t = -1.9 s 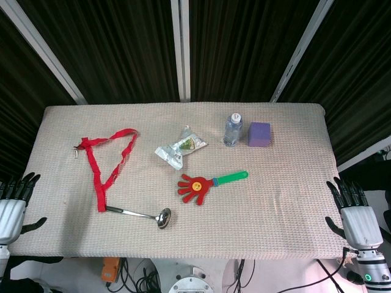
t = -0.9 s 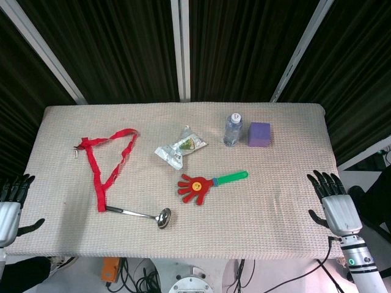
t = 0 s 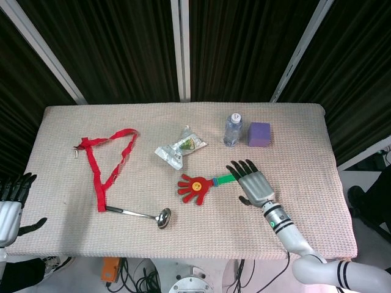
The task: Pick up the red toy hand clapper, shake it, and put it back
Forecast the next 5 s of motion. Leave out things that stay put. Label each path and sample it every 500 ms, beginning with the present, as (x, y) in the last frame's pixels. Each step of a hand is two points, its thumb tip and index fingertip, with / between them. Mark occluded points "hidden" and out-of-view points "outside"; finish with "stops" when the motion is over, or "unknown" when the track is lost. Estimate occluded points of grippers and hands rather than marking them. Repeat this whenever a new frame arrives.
red toy hand clapper: (209, 186) (209, 186) (209, 184) (209, 184) (202, 186) (203, 175) (210, 159) (206, 175) (220, 178) (217, 153) (269, 121)
right robot hand: (239, 197)/(227, 166) (215, 189)/(205, 166) (212, 187)/(207, 174) (210, 186)/(206, 177) (203, 188)/(201, 179) (207, 180)/(207, 170) (216, 172)/(217, 158) (212, 178)/(212, 167) (220, 180)/(216, 170) (223, 167)/(224, 151) (249, 148)/(255, 132)

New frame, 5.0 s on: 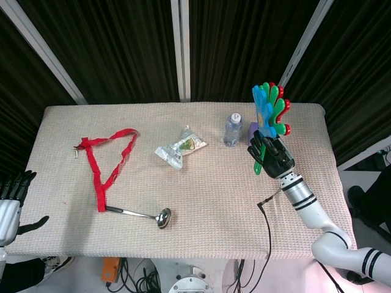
red toy hand clapper: (269, 121) (229, 157) (243, 160) (235, 160) (230, 143) (207, 166) (198, 182) (185, 173) (197, 153) (202, 180) (205, 179)
right robot hand: (249, 148)/(255, 132) (235, 164)/(235, 150) (244, 164)/(240, 152) (238, 165)/(236, 154) (234, 157)/(236, 143) (211, 172)/(211, 160) (199, 183)/(195, 175) (191, 177)/(191, 165) (205, 167)/(207, 154) (203, 181)/(200, 171) (205, 182)/(203, 173)

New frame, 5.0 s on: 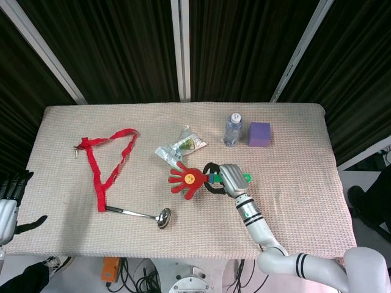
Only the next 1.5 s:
red toy hand clapper: (205, 179) (207, 187) stops
right robot hand: (205, 182)/(203, 173) (207, 189)/(205, 179) (229, 196)/(225, 159) (316, 219)/(317, 181)

